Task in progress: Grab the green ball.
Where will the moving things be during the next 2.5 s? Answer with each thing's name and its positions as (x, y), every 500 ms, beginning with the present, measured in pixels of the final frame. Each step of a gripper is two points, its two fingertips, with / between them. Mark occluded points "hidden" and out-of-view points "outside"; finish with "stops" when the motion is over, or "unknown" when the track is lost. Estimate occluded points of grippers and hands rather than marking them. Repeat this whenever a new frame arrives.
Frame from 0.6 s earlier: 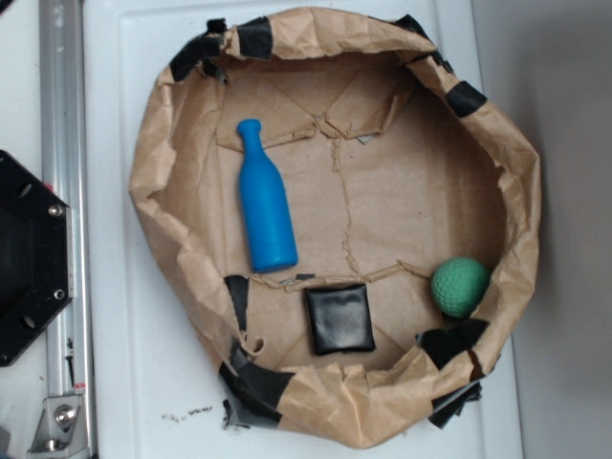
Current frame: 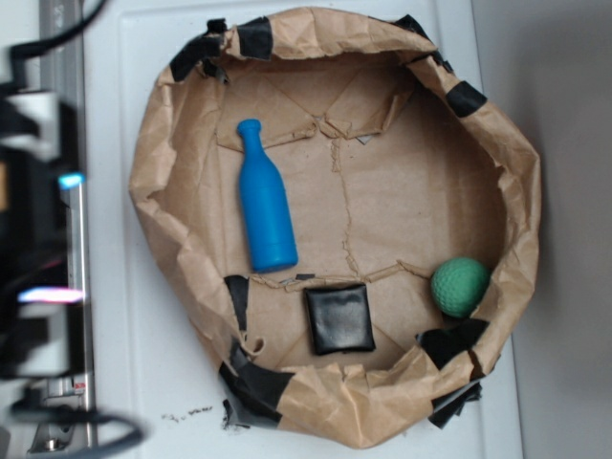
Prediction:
blue plastic bottle: (266, 202) (266, 202) (266, 202) (266, 202) (271, 200) (280, 197)
brown paper bag with black tape: (336, 226) (336, 226) (336, 226) (339, 226) (346, 226) (350, 226)
black robot gripper: (40, 139)/(40, 323) (292, 135)/(279, 281) (390, 180)/(367, 311) (439, 223)/(412, 341) (458, 237)/(433, 338) (457, 248)/(440, 326)

